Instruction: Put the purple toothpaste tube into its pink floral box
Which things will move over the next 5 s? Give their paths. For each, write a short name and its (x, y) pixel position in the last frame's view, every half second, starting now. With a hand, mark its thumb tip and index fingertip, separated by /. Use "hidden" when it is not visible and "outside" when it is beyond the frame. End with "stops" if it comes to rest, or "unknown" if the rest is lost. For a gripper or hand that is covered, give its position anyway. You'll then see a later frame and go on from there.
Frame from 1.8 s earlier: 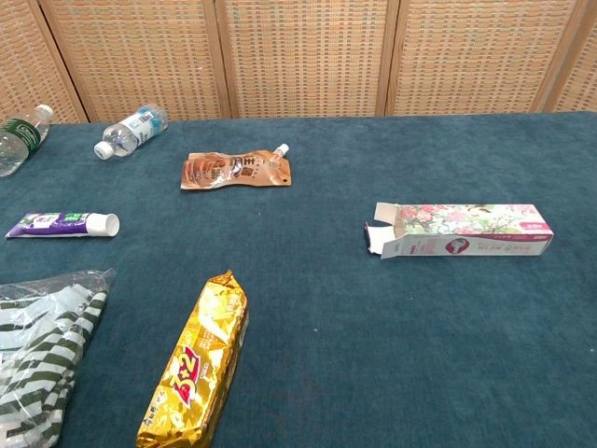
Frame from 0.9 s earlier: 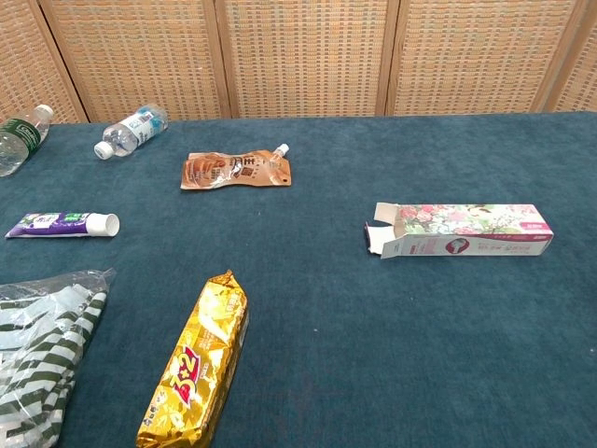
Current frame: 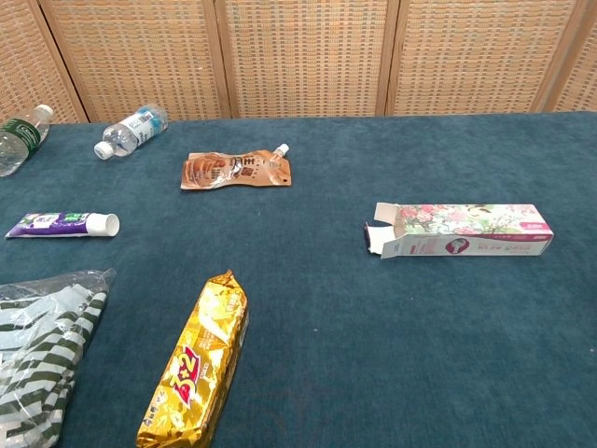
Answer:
purple toothpaste tube: (65, 225) (65, 225) (65, 225) (65, 225) (65, 225) (80, 210) (73, 158) (30, 109) (16, 90) (21, 101) (25, 110)
left robot hand: outside outside (0, 225)/(21, 188) (21, 228)/(41, 195) (38, 240)/(58, 206) (65, 226)/(69, 199) (66, 173)/(55, 148) (19, 122)/(6, 94) (0, 101)/(0, 73) (4, 114)/(0, 84) (7, 123)/(1, 93)
right robot hand: outside outside outside outside outside outside outside (595, 252)/(548, 147) (496, 253)/(437, 152) (486, 254)/(436, 168) (479, 257)/(442, 191)

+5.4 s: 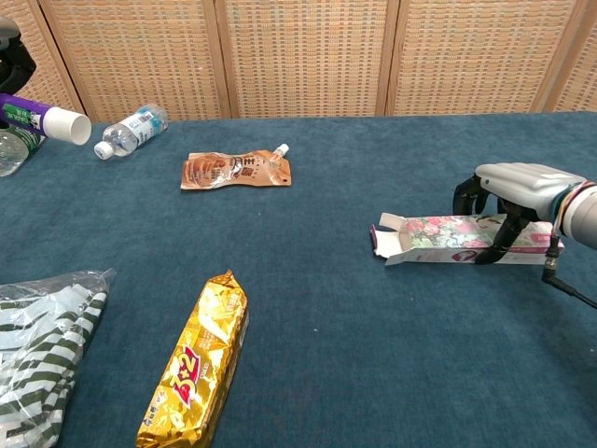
purple toothpaste tube: (26, 114) (35, 101) (62, 69) (95, 49) (143, 58) (149, 65) (178, 90) (194, 95) (221, 106) (251, 83) hidden
pink floral box: (472, 240) (455, 225) (417, 173) (386, 169) (370, 180) (361, 174) (361, 170) (357, 170) (345, 170) (331, 154) (328, 124)
left robot hand: (9, 127)/(2, 97) (20, 114)/(10, 84) (49, 85)/(38, 48) (70, 59)/(68, 19) (119, 69)/(118, 28) (125, 76)/(125, 36) (154, 99)/(157, 63) (171, 102)/(173, 68) (192, 112)/(196, 80) (217, 82)/(225, 55) (224, 55)/(236, 25)
right robot hand: (476, 261)/(458, 217) (458, 250)/(446, 200) (421, 204)/(413, 142) (393, 204)/(385, 138) (378, 215)/(370, 148) (368, 207)/(362, 142) (368, 203)/(362, 138) (365, 204)/(359, 138) (353, 203)/(349, 134) (339, 192)/(342, 124) (330, 160)/(343, 100)

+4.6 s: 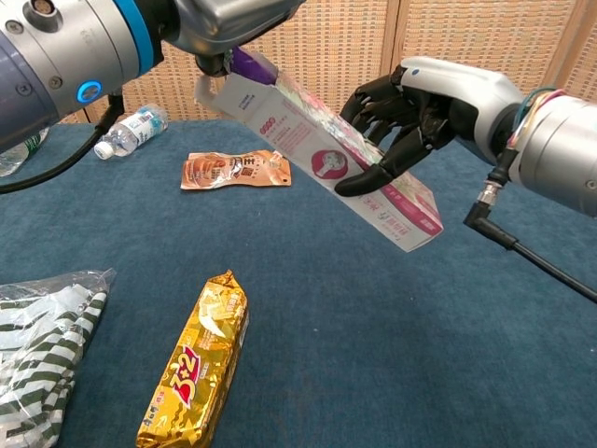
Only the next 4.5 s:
pink floral box: (328, 150) (327, 118) (338, 112) (345, 108) (352, 110) (401, 139) (493, 186) (559, 237) (576, 271) (576, 280)
left robot hand: (222, 74)/(230, 49) (224, 50)/(238, 19) (224, 15)/(251, 5) (235, 3)/(262, 0) outside (131, 53)/(177, 0) (82, 110)/(138, 4) (39, 176)/(96, 39) (24, 207)/(72, 70) outside
right robot hand: (336, 189)/(340, 121) (328, 152)/(344, 94) (339, 145)/(357, 90) (346, 140)/(365, 87) (354, 142)/(373, 88) (400, 171)/(411, 111) (495, 219)/(492, 158) (570, 270)/(559, 211) (591, 306)/(563, 221) outside

